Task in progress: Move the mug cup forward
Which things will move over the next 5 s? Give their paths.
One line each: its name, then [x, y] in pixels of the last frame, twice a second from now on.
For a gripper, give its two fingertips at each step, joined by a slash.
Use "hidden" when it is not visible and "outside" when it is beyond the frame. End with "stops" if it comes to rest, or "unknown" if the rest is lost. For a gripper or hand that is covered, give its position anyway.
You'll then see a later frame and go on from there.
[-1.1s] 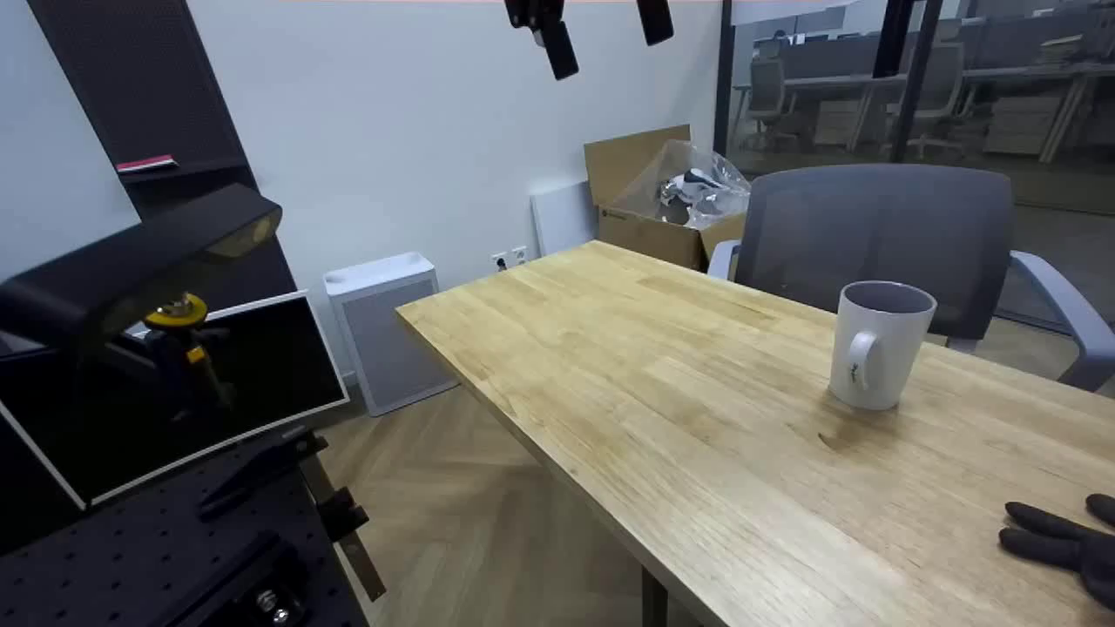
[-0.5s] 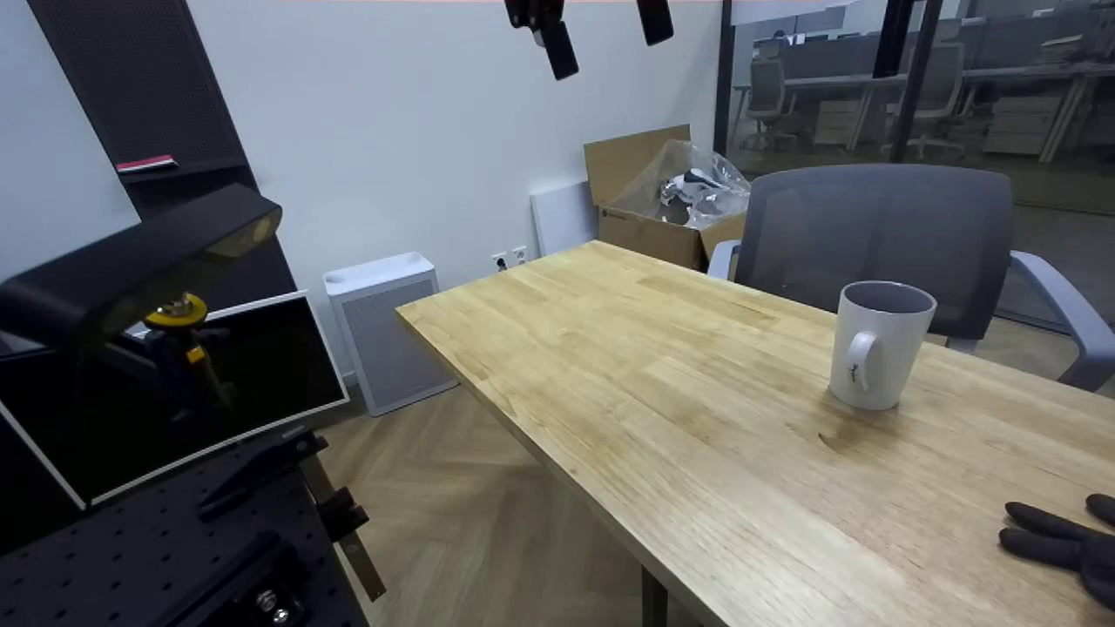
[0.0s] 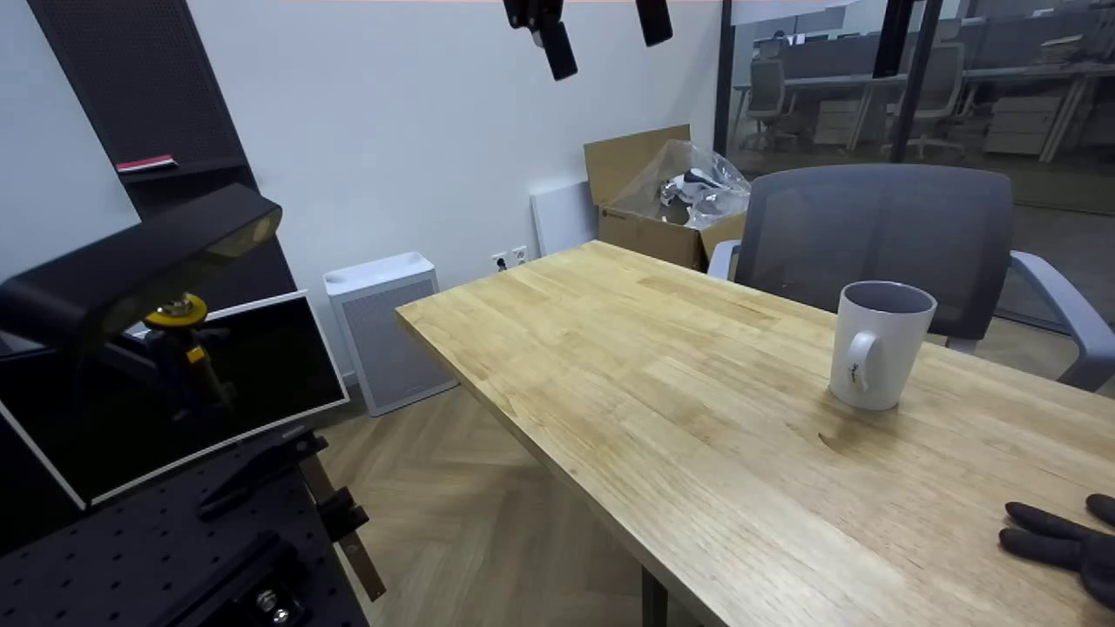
gripper: [657, 39]/[571, 72] [713, 71]/[621, 89] [807, 85]/[716, 93] [836, 61]/[752, 68] [901, 98]/[812, 98] [941, 161]/[848, 155] [939, 162]/[846, 155] [908, 234]/[822, 220] [903, 257]/[822, 241] [906, 279]/[824, 261] [898, 306]/[818, 286]

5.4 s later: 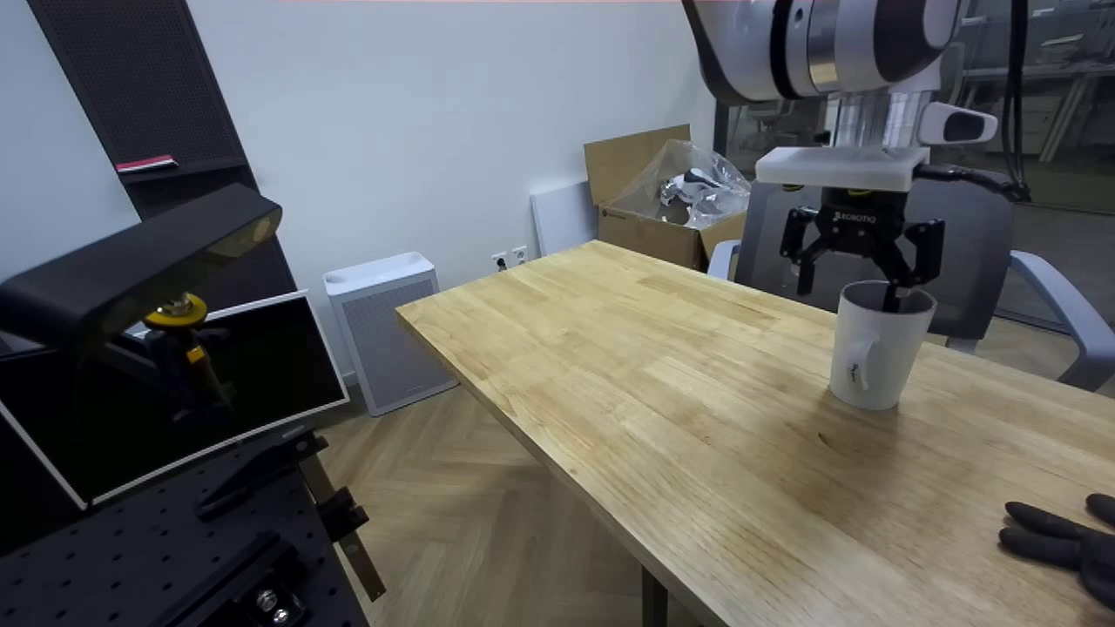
white mug: [878, 345] [878, 345] [866, 349] [864, 340] [870, 319] [845, 322] [790, 342] [749, 368] [730, 398] [727, 404] [735, 399]
gripper: [885, 318]/[807, 297] [855, 328]/[807, 315] [835, 326]/[826, 323] [833, 323]/[825, 321] [844, 292]/[835, 290] [818, 297]/[810, 295] [764, 314]/[757, 312] [723, 340]/[715, 337] [703, 372]/[695, 369] [719, 378]/[694, 367] [781, 350]/[714, 333]

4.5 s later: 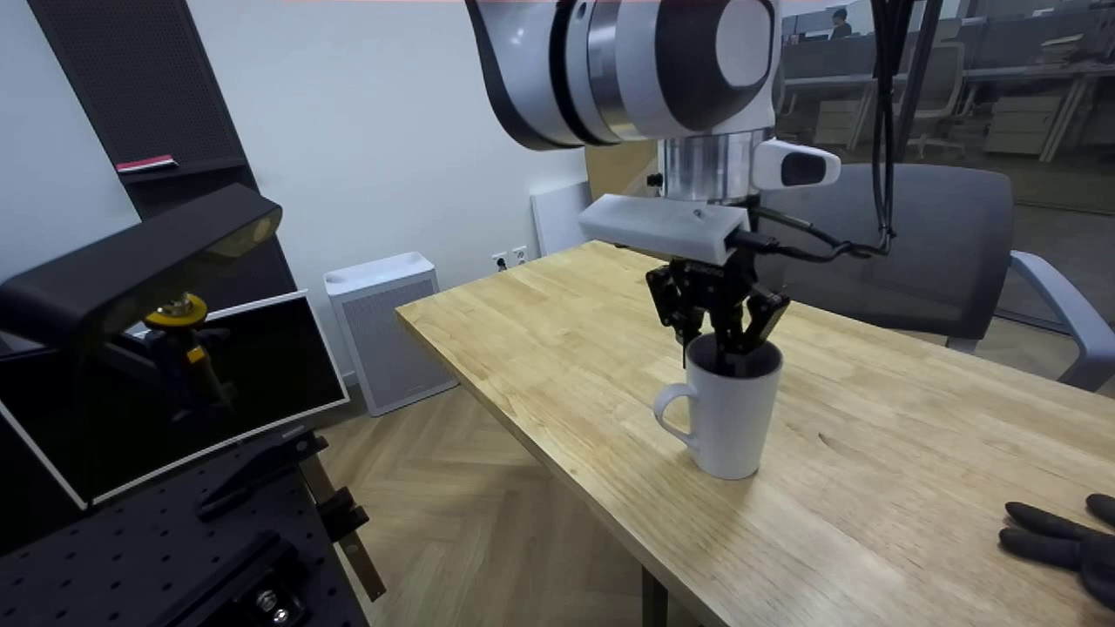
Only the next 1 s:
gripper: [722, 378]/[694, 366] [785, 345]/[714, 328] [800, 273]/[721, 268]

